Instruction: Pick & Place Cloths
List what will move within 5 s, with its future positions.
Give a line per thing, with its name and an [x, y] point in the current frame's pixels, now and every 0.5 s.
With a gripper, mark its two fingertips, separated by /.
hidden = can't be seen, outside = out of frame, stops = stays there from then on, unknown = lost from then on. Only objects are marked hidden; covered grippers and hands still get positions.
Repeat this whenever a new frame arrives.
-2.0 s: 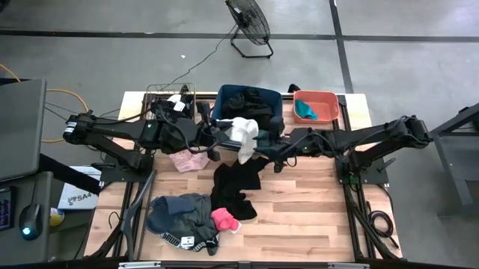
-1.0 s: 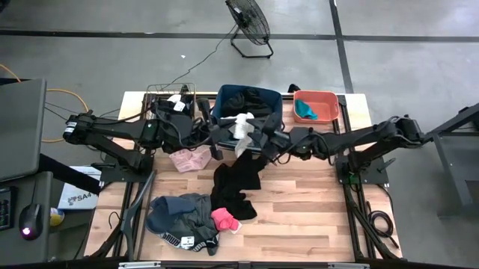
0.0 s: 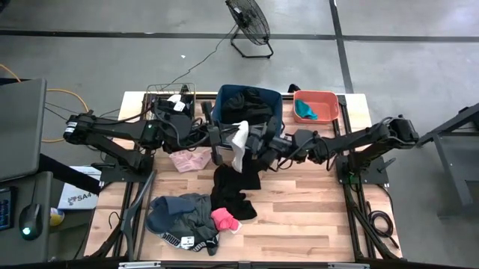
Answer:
white cloth: [239, 144] [246, 137] [252, 130] [255, 126] [257, 123] [272, 109] [294, 87] [299, 79] [306, 81] [311, 95] [314, 107]
robot's left gripper: [241, 126]/[241, 126] [240, 120]/[240, 120] [250, 109]/[250, 109] [252, 115]/[252, 115] [251, 114]/[252, 116] [235, 91]/[243, 109] [219, 93]/[227, 111] [212, 99]/[220, 115] [211, 103]/[218, 120] stops
robot's right gripper: [238, 138]/[241, 129] [255, 117]/[267, 105] [248, 136]/[261, 120] [249, 126]/[258, 115] [256, 119]/[256, 118] [278, 107]/[278, 107] [299, 80]/[299, 80] [301, 79]/[301, 79] [311, 74]/[311, 74] [318, 82]/[318, 82] [321, 95]/[321, 95]

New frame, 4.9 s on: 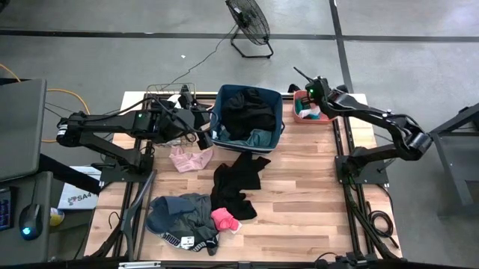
robot's right gripper: [321, 93]/[321, 93] [318, 103]/[318, 103] [316, 105]/[318, 104] [312, 97]/[323, 96] [311, 106]/[318, 105] [311, 120]/[311, 120] [314, 115]/[314, 115] [313, 115]/[313, 115] [310, 112]/[310, 112] [319, 97]/[319, 97] [323, 91]/[323, 91]

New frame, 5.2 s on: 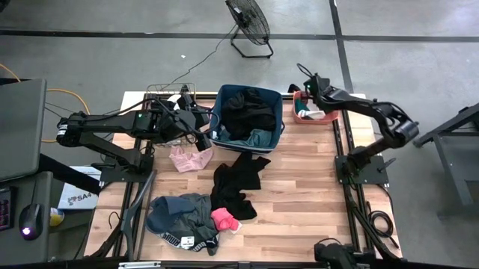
light pink cloth: [191, 158] [191, 158] [191, 158] [191, 158] [191, 158] [191, 158] [191, 158] [191, 158] [194, 158] [201, 160] [214, 149]
robot's left gripper: [210, 109]/[217, 124] [209, 109]/[216, 125] [209, 109]/[215, 125] [195, 121]/[202, 135] [182, 143]/[192, 152] [171, 154]/[183, 161] [168, 159]/[180, 164] [177, 160]/[188, 164] [184, 162]/[188, 164] [198, 166]/[199, 166] [213, 152]/[213, 152]
robot's right gripper: [321, 96]/[321, 96] [314, 105]/[314, 105] [314, 98]/[314, 98] [301, 106]/[307, 104] [293, 118]/[302, 113] [292, 120]/[301, 115] [291, 122]/[299, 117] [291, 122]/[299, 117] [291, 122]/[299, 117] [286, 126]/[294, 120] [268, 134]/[274, 125]

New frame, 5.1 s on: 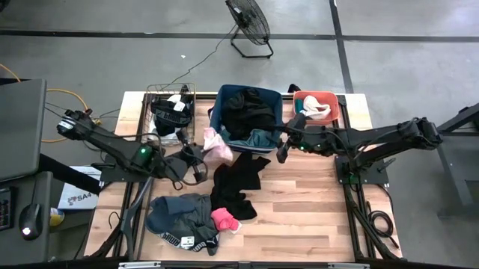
light pink cloth: [216, 146] [216, 131] [224, 129] [224, 127] [225, 124] [228, 125] [230, 125] [233, 124] [239, 119] [283, 93] [313, 88]
robot's left gripper: [214, 147]/[214, 147] [217, 131]/[217, 131] [225, 128]/[225, 128] [225, 126]/[225, 127] [227, 125]/[227, 125] [234, 129]/[234, 129] [234, 130]/[234, 130] [233, 127]/[234, 131] [217, 111]/[224, 131] [209, 110]/[217, 130] [208, 111]/[216, 131]
robot's right gripper: [266, 135]/[271, 126] [248, 141]/[252, 132] [238, 138]/[241, 129] [236, 140]/[239, 126] [236, 141]/[238, 127] [232, 140]/[235, 126] [233, 134]/[234, 130] [233, 135]/[233, 135] [235, 128]/[235, 128] [278, 101]/[279, 101] [312, 94]/[312, 94]

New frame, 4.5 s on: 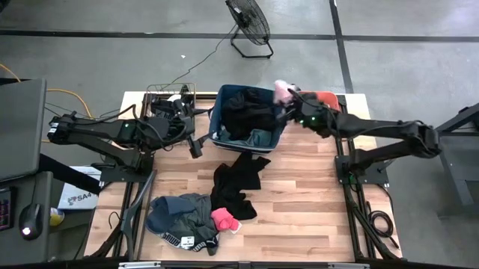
light pink cloth: [283, 93] [313, 88] [318, 86] [315, 99] [314, 105] stops
robot's right gripper: [278, 101]/[279, 101] [312, 94]/[312, 94] [316, 89]/[316, 89] [309, 103]/[309, 102] [312, 108]/[312, 108] [310, 112]/[310, 112] [308, 112]/[309, 112] [305, 104]/[315, 103] [303, 100]/[314, 99] [301, 95]/[311, 95] [311, 110]/[322, 109]

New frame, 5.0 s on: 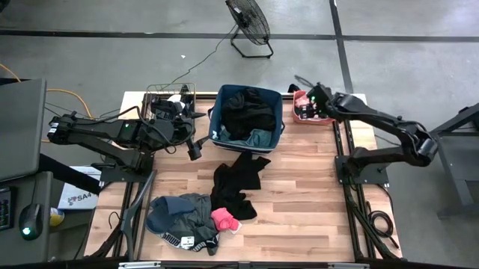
robot's right gripper: [311, 110]/[322, 109] [311, 115]/[320, 115] [310, 112]/[319, 113] [310, 105]/[319, 105] [295, 116]/[303, 113] [282, 144]/[287, 136] [272, 165]/[273, 155] [251, 177]/[251, 166] [249, 181]/[248, 171] [257, 184]/[254, 175] [255, 187]/[251, 178]

